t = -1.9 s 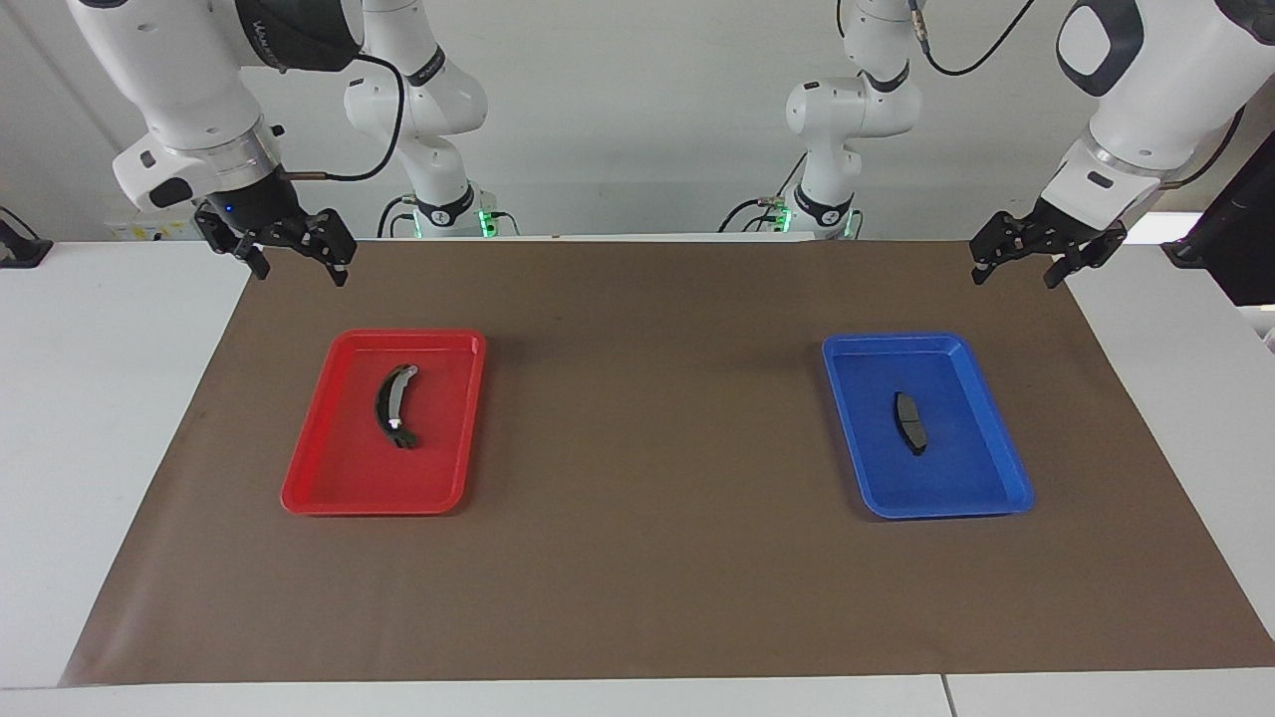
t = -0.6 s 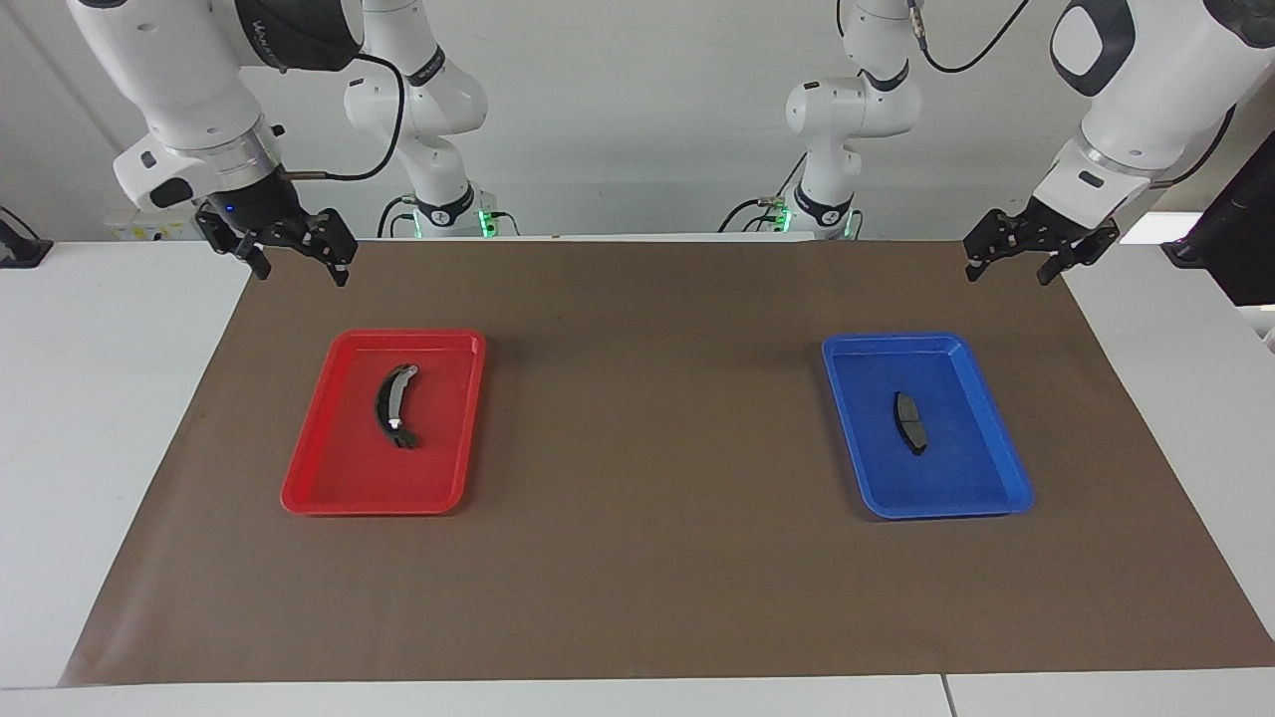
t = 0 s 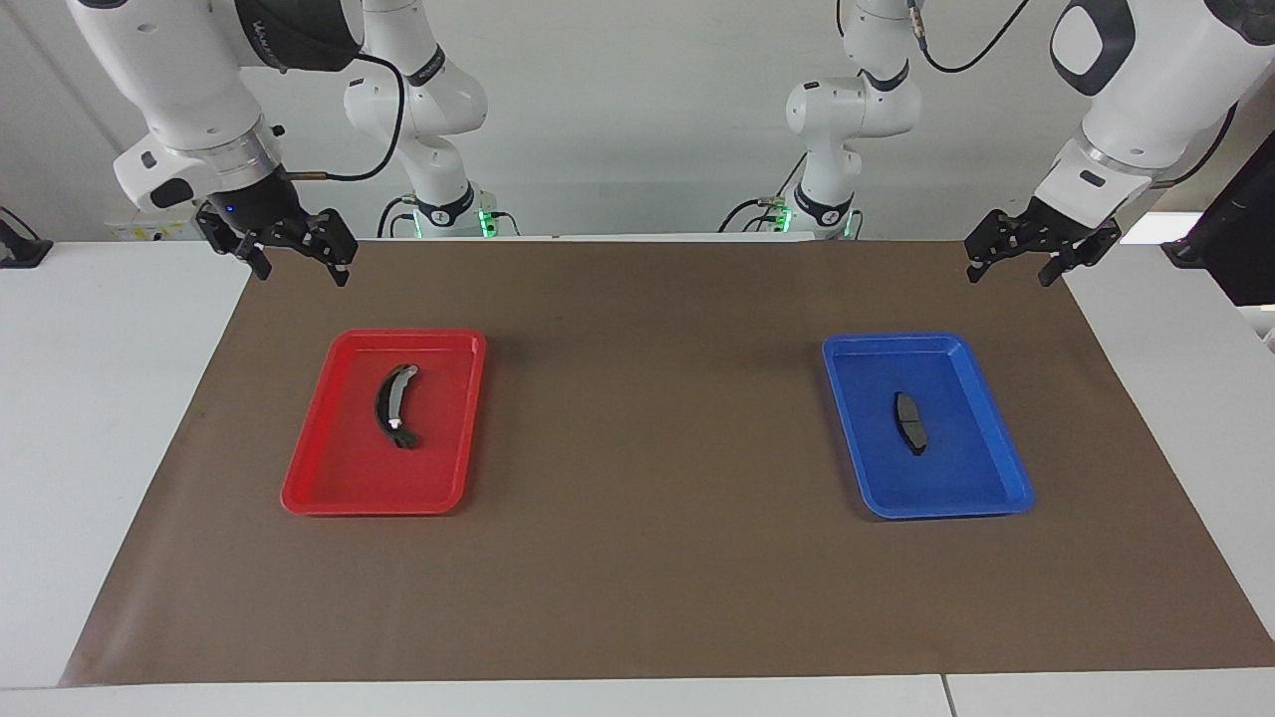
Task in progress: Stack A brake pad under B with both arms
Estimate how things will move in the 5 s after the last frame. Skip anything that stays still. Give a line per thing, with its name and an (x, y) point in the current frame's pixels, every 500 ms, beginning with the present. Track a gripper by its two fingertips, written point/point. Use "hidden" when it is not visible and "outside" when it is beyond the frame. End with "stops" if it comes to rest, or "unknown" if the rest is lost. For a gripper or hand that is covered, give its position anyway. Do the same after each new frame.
robot's left gripper: (980, 274)/(1047, 276) (980, 274)/(1048, 277) (981, 275)/(1049, 277) (982, 276)/(1049, 278) (983, 280)/(1051, 282) (950, 332)/(1014, 334) (913, 390)/(970, 392) (896, 399)/(948, 401) (892, 412)/(941, 413) (904, 418)/(925, 418) (915, 410)/(939, 412)
robot's right gripper: (266, 274)/(339, 280) (266, 274)/(339, 280) (266, 274)/(339, 280) (266, 274)/(339, 280) (266, 274)/(339, 281) (266, 275)/(339, 281) (266, 275)/(339, 281) (280, 302)/(350, 306) (325, 376)/(386, 372) (339, 406)/(394, 397) (364, 418)/(419, 406)

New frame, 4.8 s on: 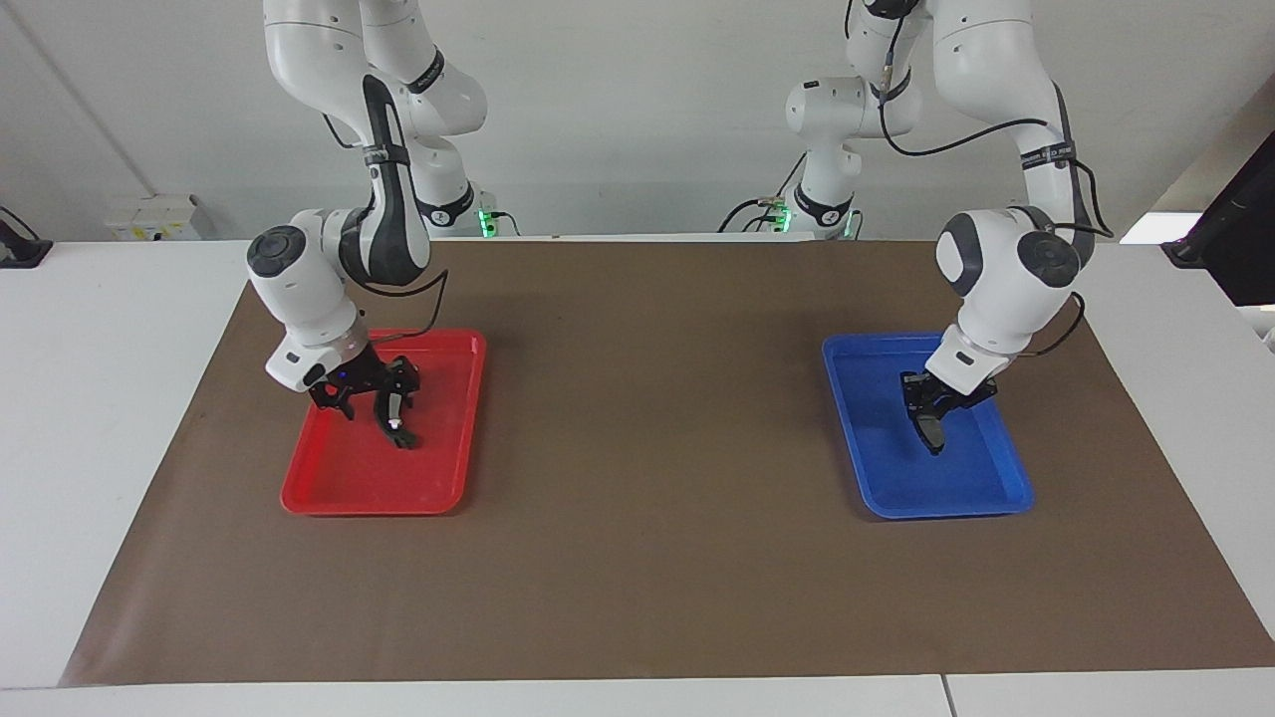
curved grey-black brake shoe: (396, 406) (396, 406) (401, 405) (393, 398) (413, 395) (505, 396) (613, 403) (672, 405) (690, 409) stops
small dark brake pad: (928, 422) (822, 412) (735, 410) (701, 408) stops
robot's left gripper: (917, 414)/(939, 415) (824, 404)/(847, 406) (722, 402)/(744, 404) (690, 402)/(711, 404) (684, 391)/(737, 396) (833, 377)/(894, 382) (964, 319)/(1031, 326) (992, 281)/(1062, 290) (1003, 275)/(1072, 285) stops
robot's right gripper: (351, 416)/(406, 405) (372, 418)/(417, 407) (382, 419)/(405, 414) (373, 411)/(397, 405) (388, 407)/(414, 401) (482, 402)/(508, 401) (601, 408)/(625, 412) (654, 408)/(678, 411) (671, 416)/(694, 418) stops

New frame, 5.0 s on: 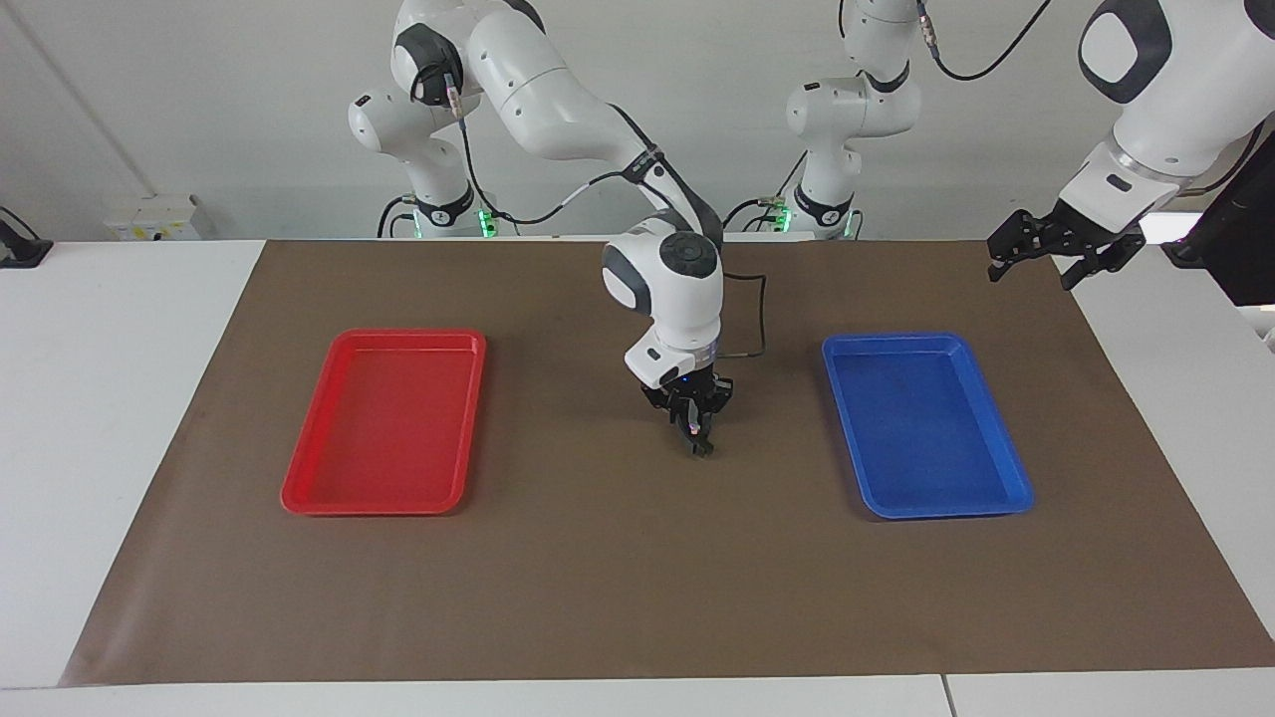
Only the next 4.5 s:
robot's right gripper: (675, 421)/(698, 423) (677, 422)/(701, 424) (660, 411)/(713, 416) (570, 398)/(629, 407) (394, 375)/(458, 389) (258, 313)/(326, 326) (255, 270)/(326, 280) (263, 265)/(333, 274) stops

